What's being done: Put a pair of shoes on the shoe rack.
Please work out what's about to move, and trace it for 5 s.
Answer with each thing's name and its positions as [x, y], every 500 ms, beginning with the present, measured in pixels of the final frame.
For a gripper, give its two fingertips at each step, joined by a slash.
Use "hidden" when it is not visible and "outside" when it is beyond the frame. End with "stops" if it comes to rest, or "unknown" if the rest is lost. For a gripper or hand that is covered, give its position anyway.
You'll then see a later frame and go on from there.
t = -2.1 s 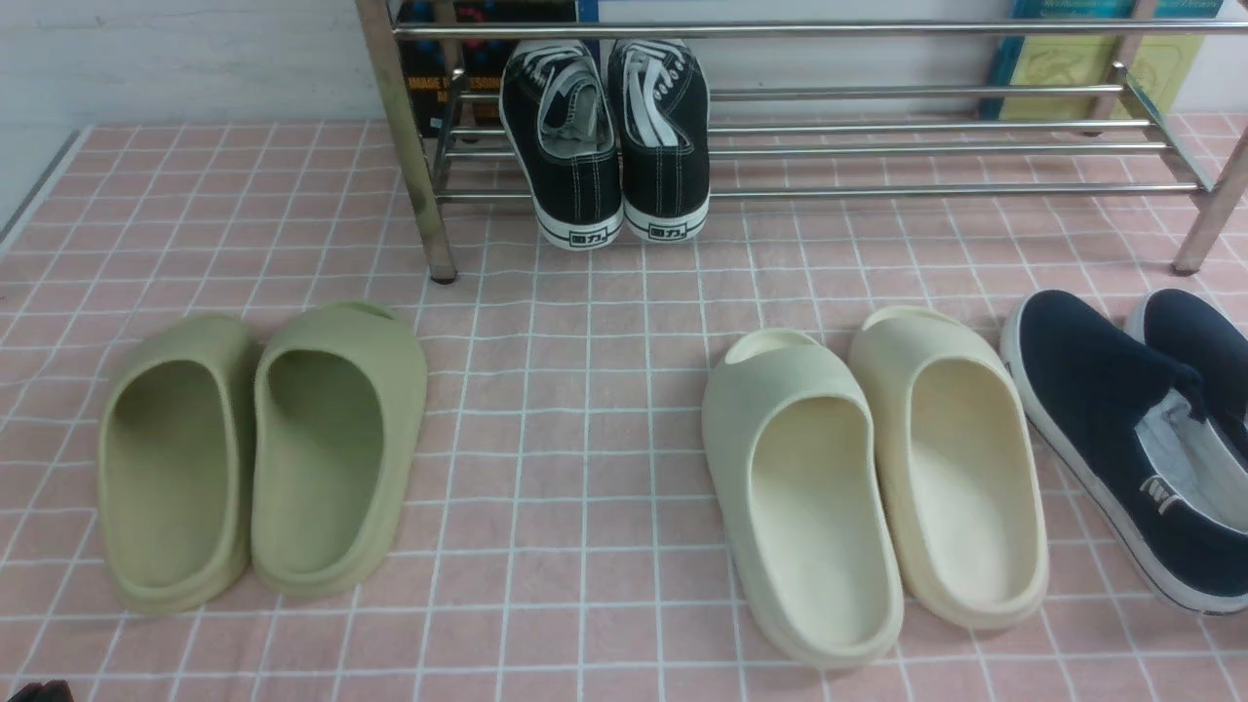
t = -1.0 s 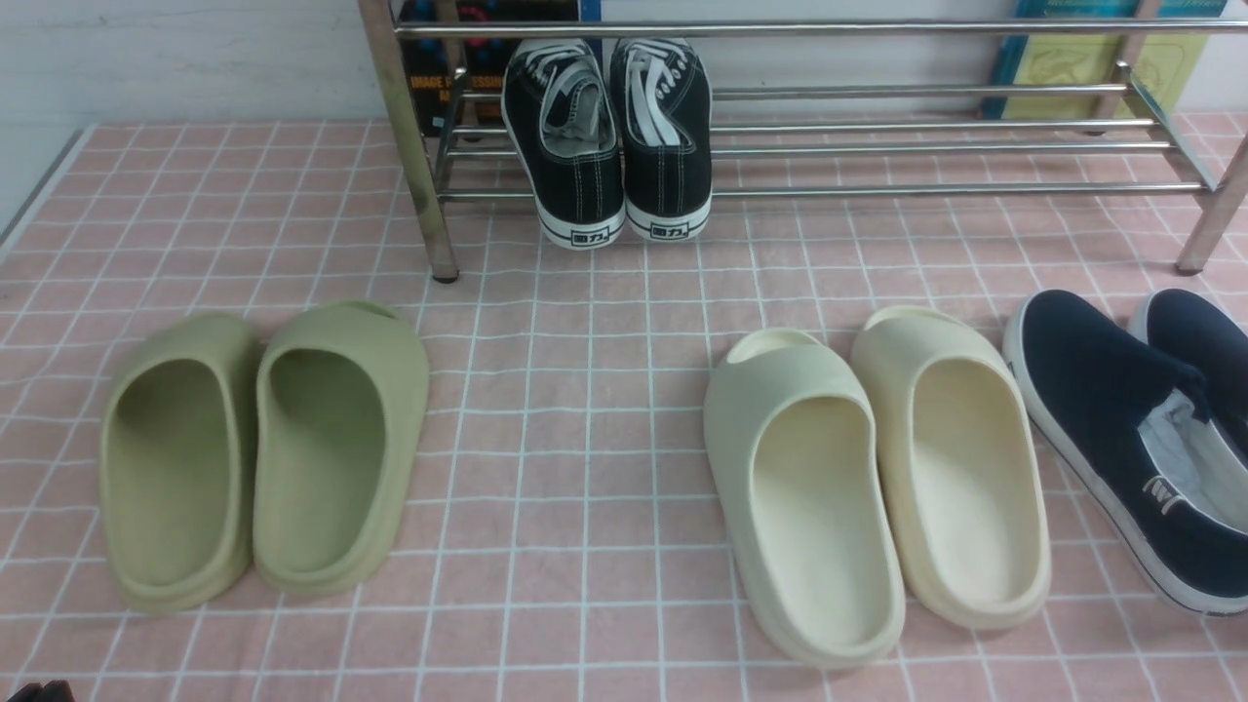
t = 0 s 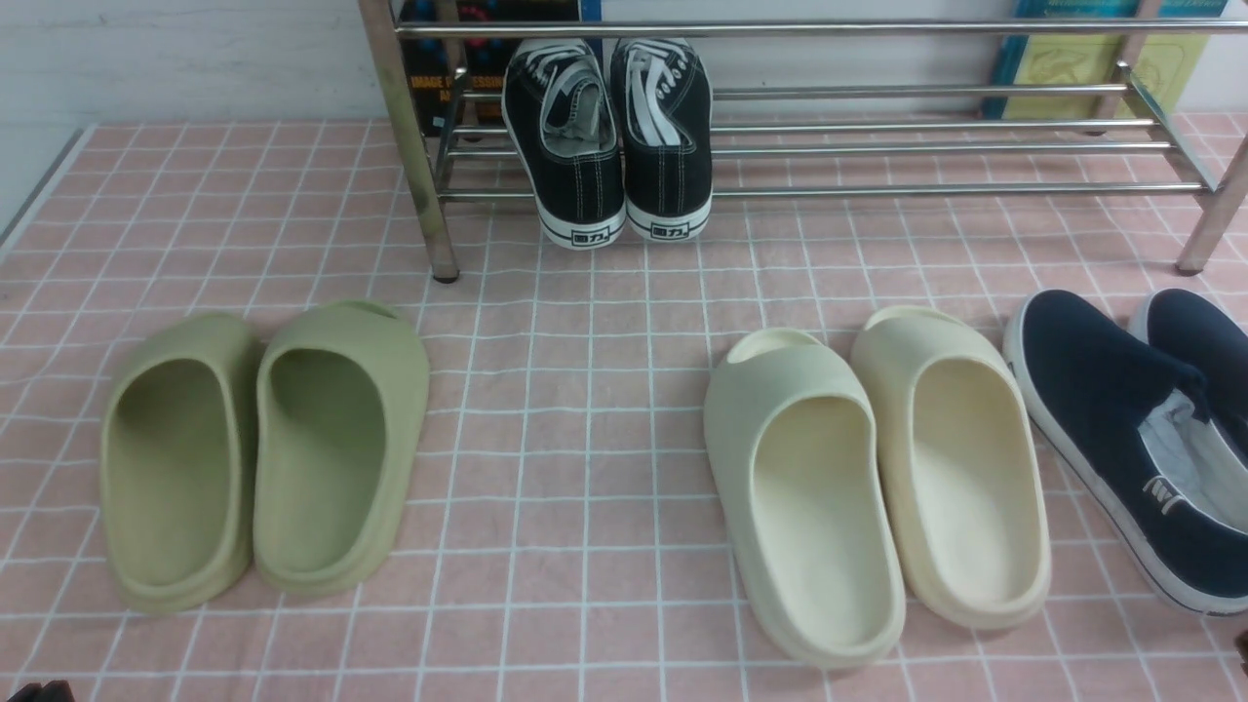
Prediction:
navy canvas shoe: [1145, 449] [1145, 449] [1145, 449] [1145, 449] [1151, 435] [1135, 339] [1049, 185] [993, 128] [978, 123] [967, 133] [967, 133]
robot's right gripper: outside outside outside [1176, 504]/[1240, 478] [1144, 520]/[1161, 513] [1162, 369]/[1168, 368] [1026, 223]/[1031, 222] [967, 157]/[971, 156] [947, 137]/[982, 130] [1064, 123]/[1129, 108] [1244, 475]/outside

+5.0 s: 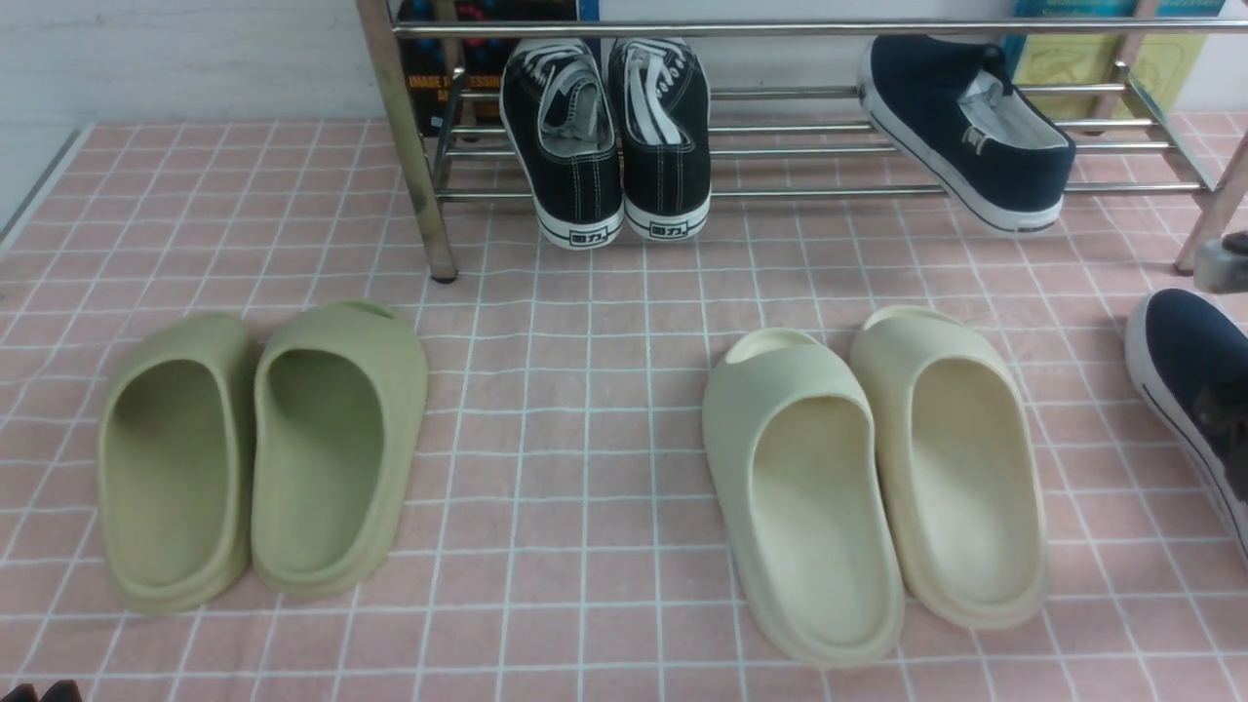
navy canvas shoe: [1217, 409] [1217, 409] [1223, 269] [1189, 224] [1125, 160] [1096, 136] [1080, 121] [1069, 131] stops
robot's right gripper: [1244, 475]/outside [1244, 515]/outside outside [1185, 269]/[1189, 269] [1095, 202]/[1099, 201] [1067, 160]/[1070, 159] [1050, 149]/[1087, 139] [1135, 91]/[1173, 85] outside outside outside

